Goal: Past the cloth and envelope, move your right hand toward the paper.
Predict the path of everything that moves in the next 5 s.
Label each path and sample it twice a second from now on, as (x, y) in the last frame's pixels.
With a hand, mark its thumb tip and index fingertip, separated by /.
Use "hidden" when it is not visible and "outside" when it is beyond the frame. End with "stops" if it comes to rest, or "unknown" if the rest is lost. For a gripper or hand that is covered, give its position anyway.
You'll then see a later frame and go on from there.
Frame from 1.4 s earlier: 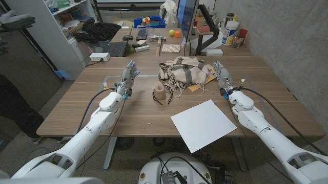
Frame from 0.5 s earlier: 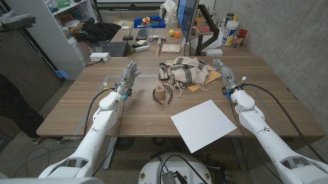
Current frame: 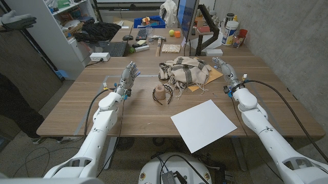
right robot hand: (214, 66)/(213, 58) (214, 65)/(213, 57) (214, 63)/(213, 56) (214, 61)/(212, 54) (214, 59)/(210, 53) (215, 57)/(210, 52) (214, 53)/(209, 52) (213, 53)/(208, 52) (210, 54)/(205, 53) (207, 55)/(201, 54) (204, 57)/(198, 55)

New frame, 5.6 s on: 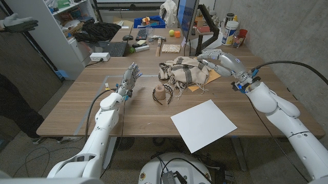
right robot hand: (202, 61)/(197, 58) (202, 64)/(197, 61) (201, 68)/(197, 65) (201, 73)/(196, 70) (199, 79)/(194, 74) (196, 83)/(192, 78) (195, 87)/(190, 81) (194, 90)/(190, 83) (194, 93)/(190, 84) (194, 96)/(190, 86) (193, 99)/(189, 88)

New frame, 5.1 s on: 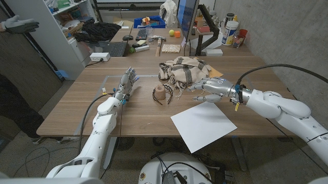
right robot hand: (193, 99)/(189, 89) (192, 101)/(188, 91) (192, 103)/(188, 93) (192, 105)/(188, 95) (192, 106)/(188, 97) (193, 108)/(188, 99) (193, 109)/(188, 100) (193, 111)/(189, 101) (193, 112)/(188, 102) stops

